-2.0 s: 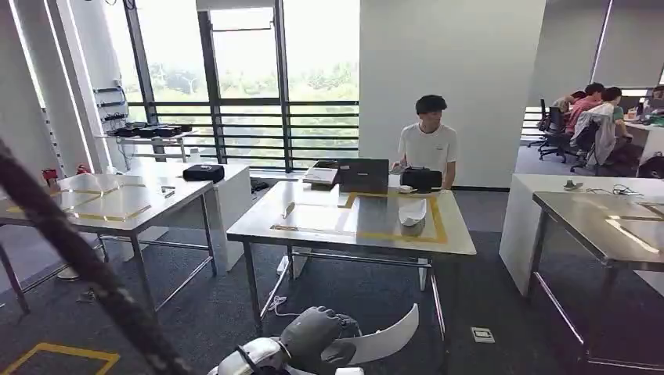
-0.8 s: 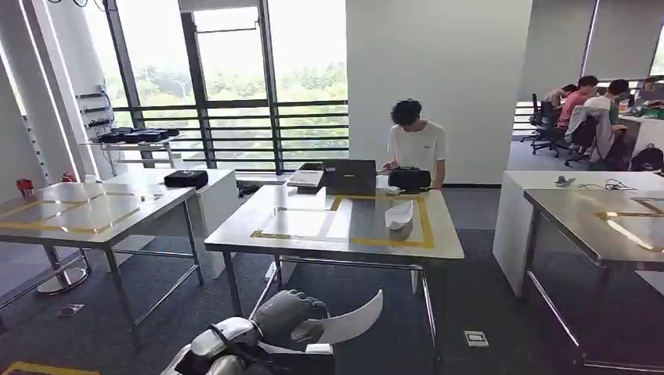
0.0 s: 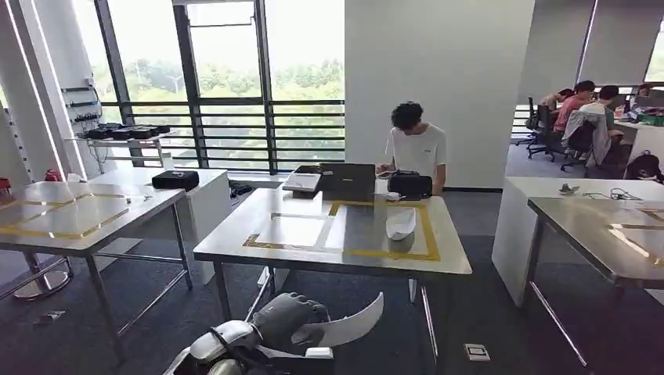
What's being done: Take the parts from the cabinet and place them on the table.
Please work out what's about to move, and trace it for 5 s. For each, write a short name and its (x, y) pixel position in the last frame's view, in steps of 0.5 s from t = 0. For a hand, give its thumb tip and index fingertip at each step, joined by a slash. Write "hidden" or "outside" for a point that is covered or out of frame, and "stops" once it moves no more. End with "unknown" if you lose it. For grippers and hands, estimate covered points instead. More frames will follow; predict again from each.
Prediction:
white curved plastic part: (340, 326) (334, 327) (336, 330) (328, 337) (305, 342) (284, 343) (310, 335) (341, 348) (360, 355) (347, 355) (315, 361)
left robot hand: (295, 339)/(328, 316) (288, 341)/(322, 318) (290, 343)/(325, 321) (281, 352)/(315, 329) (257, 359)/(290, 334) (235, 362)/(270, 336) (262, 350)/(297, 326) (292, 359)/(327, 338) (310, 366)/(345, 343) (303, 369)/(337, 344) (273, 372)/(304, 355)
human hand on the left: (384, 169)/(377, 171) (387, 173)/(381, 176) (390, 182)/(384, 184) (389, 186)/(383, 191) outside (350, 194)/(344, 197) (376, 191)/(369, 193) (364, 198)/(358, 203) (357, 205)/(350, 209) (360, 209)/(353, 214) (360, 210)/(353, 216)

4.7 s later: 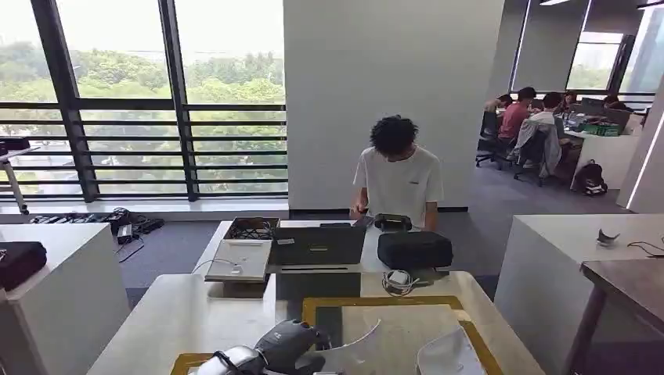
white curved plastic part: (338, 355) (294, 366) hidden hidden hidden hidden (265, 369) (258, 369) (255, 366) (261, 359) (265, 352)
left robot hand: (297, 370)/(330, 344) (252, 373)/(281, 364) (246, 373)/(278, 348) (254, 359)/(287, 323) (257, 355)/(290, 318) (260, 354)/(293, 317) (263, 354)/(296, 315) (265, 354)/(297, 316) (266, 353)/(297, 316) (270, 351)/(303, 313) (281, 347)/(313, 310)

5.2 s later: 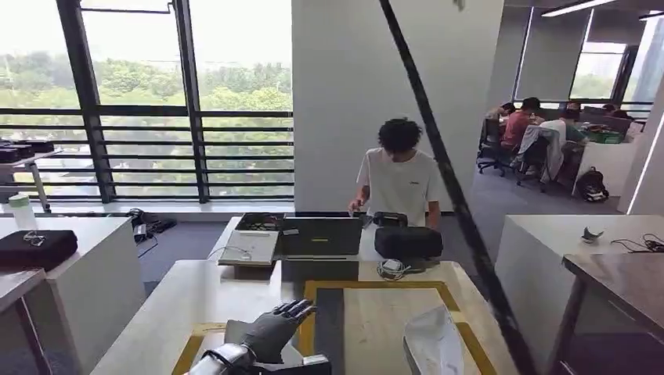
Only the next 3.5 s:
white curved plastic part: (267, 349) (257, 342) (265, 336) (264, 320) (270, 305) (277, 290) (284, 278) (285, 267)
left robot hand: (284, 346)/(316, 309) (294, 347)/(325, 310) (306, 348)/(337, 311) (325, 347)/(356, 310) (335, 348)/(367, 311) (345, 349)/(378, 312) (347, 351)/(378, 313) (351, 352)/(383, 315)
human hand on the left: (359, 205)/(351, 212) (354, 204)/(343, 210) (359, 204)/(350, 210) (360, 199)/(353, 203) (351, 195)/(343, 199) (341, 191)/(334, 195) (344, 186)/(337, 190) (344, 182)/(337, 186)

